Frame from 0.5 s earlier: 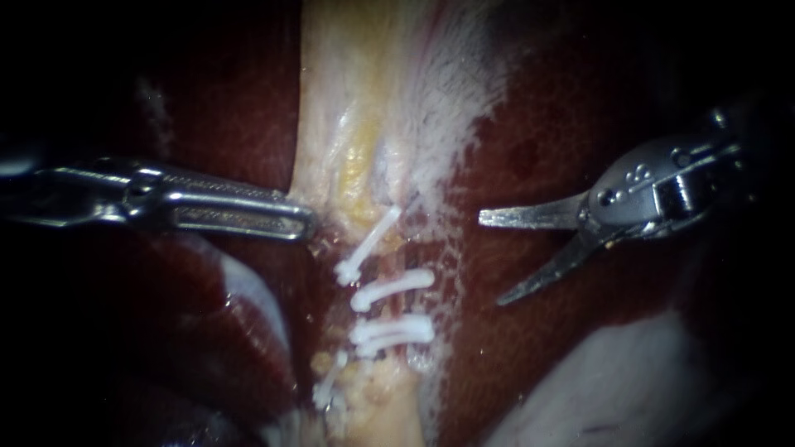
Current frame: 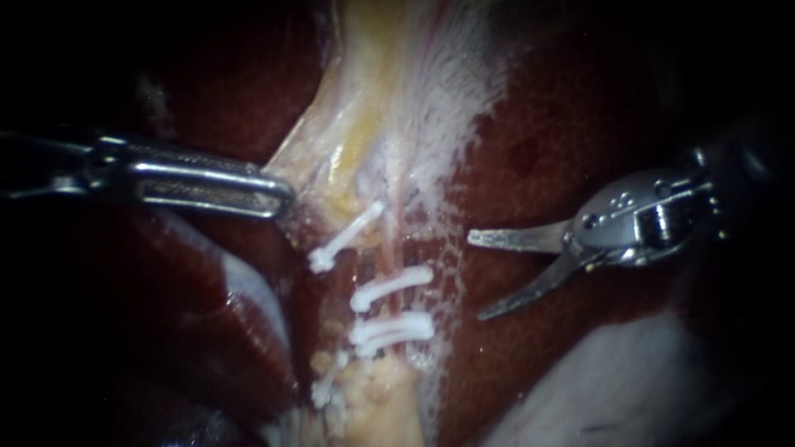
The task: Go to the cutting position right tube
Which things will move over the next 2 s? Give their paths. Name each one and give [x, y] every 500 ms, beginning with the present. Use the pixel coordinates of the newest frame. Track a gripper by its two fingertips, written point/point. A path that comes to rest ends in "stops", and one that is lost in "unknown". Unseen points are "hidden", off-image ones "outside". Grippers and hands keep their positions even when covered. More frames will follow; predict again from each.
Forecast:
pale yellowish gallbladder tissue: [358, 118] [338, 118] stops
white surgical clip: [347, 237] [298, 228] stops
left gripper: [293, 195]/[289, 209] [245, 163]/[241, 178] stops
right gripper: [470, 236]/[479, 317] [431, 283]/[435, 356] [404, 285]/[406, 353] [382, 298]/[381, 345] [362, 312]/[357, 335]

